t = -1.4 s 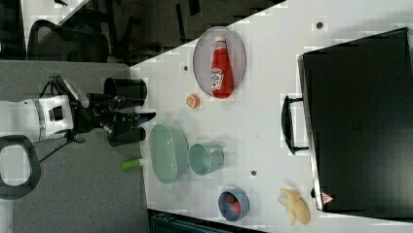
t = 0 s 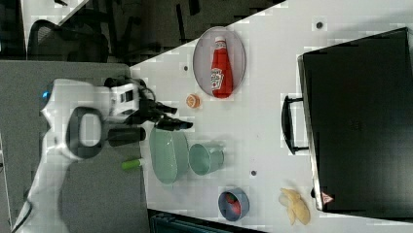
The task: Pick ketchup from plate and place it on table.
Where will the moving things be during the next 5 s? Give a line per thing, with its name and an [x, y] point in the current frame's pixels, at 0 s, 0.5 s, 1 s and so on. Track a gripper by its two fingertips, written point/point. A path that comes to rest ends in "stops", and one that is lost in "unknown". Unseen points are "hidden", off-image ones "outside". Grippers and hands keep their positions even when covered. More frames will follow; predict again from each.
red ketchup bottle: [221, 70] [221, 70] [221, 70] [221, 71] [220, 71] [220, 69] [213, 71] [197, 74] [162, 77] [190, 116] [223, 135]
black robot gripper: [192, 125]/[177, 111] [205, 102]/[189, 95] [218, 79]/[200, 80] [228, 71]/[210, 74] [234, 73]/[216, 74] [231, 68]/[216, 69] [224, 70]/[208, 71] [209, 74]/[193, 75] [176, 77]/[158, 81] [205, 116]/[188, 118] [233, 135]/[215, 134]

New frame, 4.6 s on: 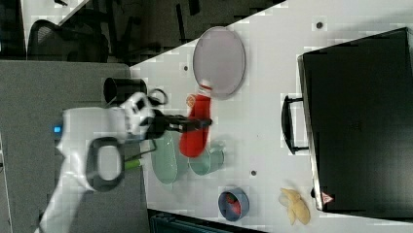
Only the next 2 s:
red ketchup bottle: [197, 123] [224, 135] [233, 136] [243, 136] [249, 136]
black robot gripper: [212, 122]/[195, 124] [232, 135]/[215, 133] [225, 131]/[206, 126] [218, 128]/[198, 120] [214, 126]/[192, 115]

